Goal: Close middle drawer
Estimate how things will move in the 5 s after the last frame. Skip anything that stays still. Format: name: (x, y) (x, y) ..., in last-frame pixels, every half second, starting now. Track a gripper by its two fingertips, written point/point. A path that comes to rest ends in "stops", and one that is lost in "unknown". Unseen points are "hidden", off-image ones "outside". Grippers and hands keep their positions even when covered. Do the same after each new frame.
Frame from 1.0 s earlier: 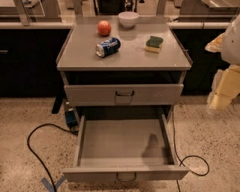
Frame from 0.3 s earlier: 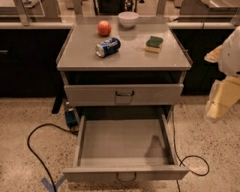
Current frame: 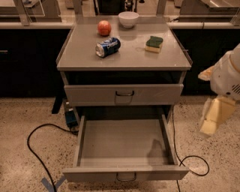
gray drawer with metal handle: (124, 147) (124, 147) (124, 147) (124, 147) (124, 147) (124, 147) (124, 147) (124, 147) (124, 147) (124, 141) (123, 132)
robot gripper: (199, 76)/(203, 135) (186, 100)/(190, 156) (179, 119)/(182, 170) (174, 134)/(177, 181) (169, 150)/(173, 190) (165, 159)/(169, 190) (159, 166)/(163, 190) (151, 172)/(156, 190) (143, 179)/(149, 190) (140, 167)/(147, 190) (137, 157)/(142, 188)

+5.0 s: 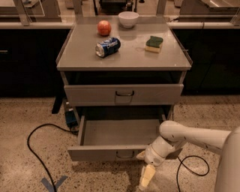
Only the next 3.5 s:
gray drawer with metal handle: (123, 132) (123, 131) (123, 130) (123, 117) (123, 117) (122, 113) (122, 109) (122, 108)
robot gripper: (137, 157)/(142, 188) (137, 153)/(141, 181) (137, 150)/(141, 174) (138, 138)/(138, 166) (139, 137)/(138, 164) (141, 130)/(139, 154) (143, 125)/(139, 147) (143, 124)/(139, 145)

